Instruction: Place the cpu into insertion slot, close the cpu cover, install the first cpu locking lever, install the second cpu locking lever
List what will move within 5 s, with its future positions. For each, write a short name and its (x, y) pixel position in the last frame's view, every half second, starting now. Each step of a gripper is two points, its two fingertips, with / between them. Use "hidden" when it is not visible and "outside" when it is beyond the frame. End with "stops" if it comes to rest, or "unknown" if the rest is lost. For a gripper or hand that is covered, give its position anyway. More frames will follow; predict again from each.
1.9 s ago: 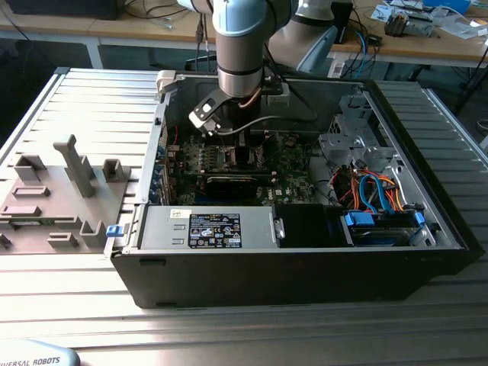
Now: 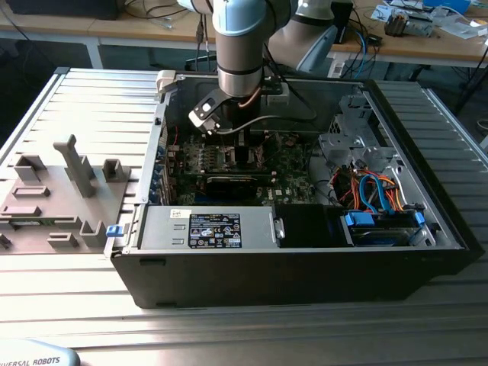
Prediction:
gripper: (242, 167)/(242, 153) (242, 167)/(242, 152) (242, 167)/(242, 151) (243, 163)/(242, 147) (243, 160)/(242, 144) (243, 158)/(243, 145) (239, 157)/(239, 149) (235, 157)/(235, 150) (235, 154)/(235, 154) (238, 154)/(238, 154) (241, 151)/(240, 151)

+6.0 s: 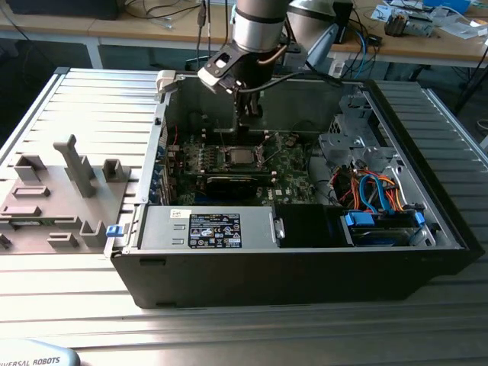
gripper: (242, 134)/(242, 133) (243, 130)/(242, 130) (243, 130)/(242, 130) (243, 130)/(243, 130) (245, 130)/(245, 130) (247, 130)/(247, 130) (248, 131)/(248, 130) (250, 131)/(250, 130) (252, 131)/(252, 131) stops

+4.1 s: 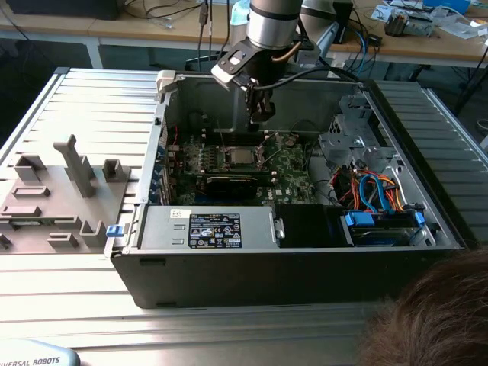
gripper: (253, 131)/(253, 131) (255, 131)/(255, 131) (257, 131)/(256, 131) (259, 131)/(259, 131) (262, 131)/(261, 131) (263, 131)/(263, 131) (265, 132)/(264, 132) (266, 134)/(266, 134) (267, 136)/(267, 135) (270, 134)/(270, 134) (279, 134)/(278, 133)

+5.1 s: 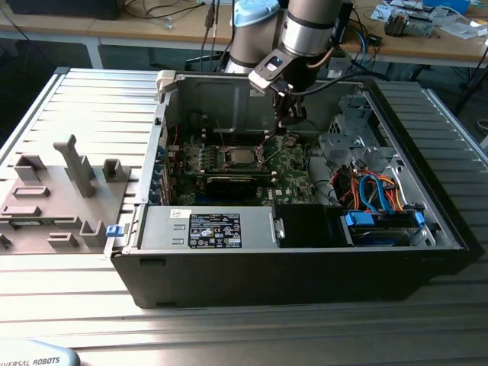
gripper: (280, 134)/(279, 133) (288, 133)/(288, 133) (290, 136)/(290, 136) (289, 140)/(289, 139) (287, 141)/(287, 141) (285, 141)/(285, 141) stops

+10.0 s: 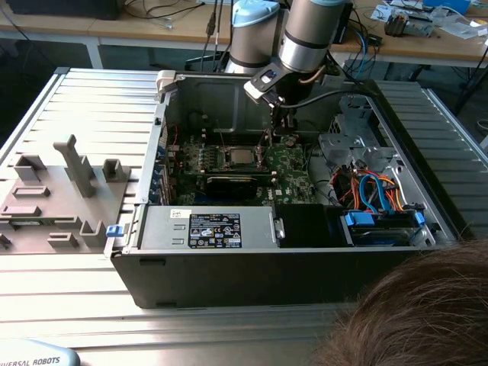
metal CPU socket cover: (263, 146) (262, 146) (262, 146) (261, 145) (260, 145) (260, 145) (259, 145) (259, 145) (256, 146) (252, 149) (248, 152)

